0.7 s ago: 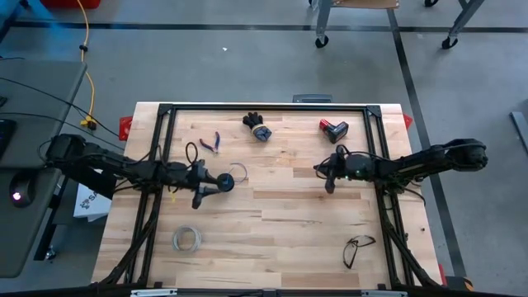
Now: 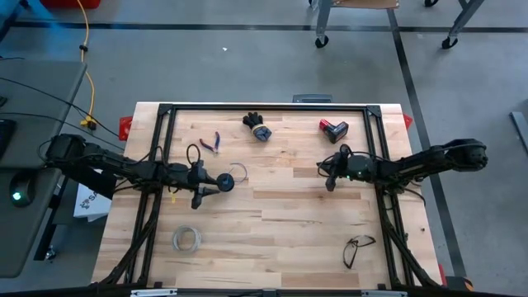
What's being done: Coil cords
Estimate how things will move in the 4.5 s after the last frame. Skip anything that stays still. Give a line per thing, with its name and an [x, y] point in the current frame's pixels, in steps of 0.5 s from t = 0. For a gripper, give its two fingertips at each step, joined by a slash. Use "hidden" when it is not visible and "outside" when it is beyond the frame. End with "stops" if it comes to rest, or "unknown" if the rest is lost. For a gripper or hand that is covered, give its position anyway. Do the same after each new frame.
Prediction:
robot's left gripper: [219, 185]/[219, 192] [218, 182]/[218, 190] [214, 175]/[212, 182] [211, 177]/[210, 184] [209, 168]/[208, 175] stops
robot's right gripper: [315, 164]/[315, 164] [318, 164]/[318, 164] [327, 154]/[327, 154] [337, 146]/[337, 146] [334, 154]/[334, 154] stops

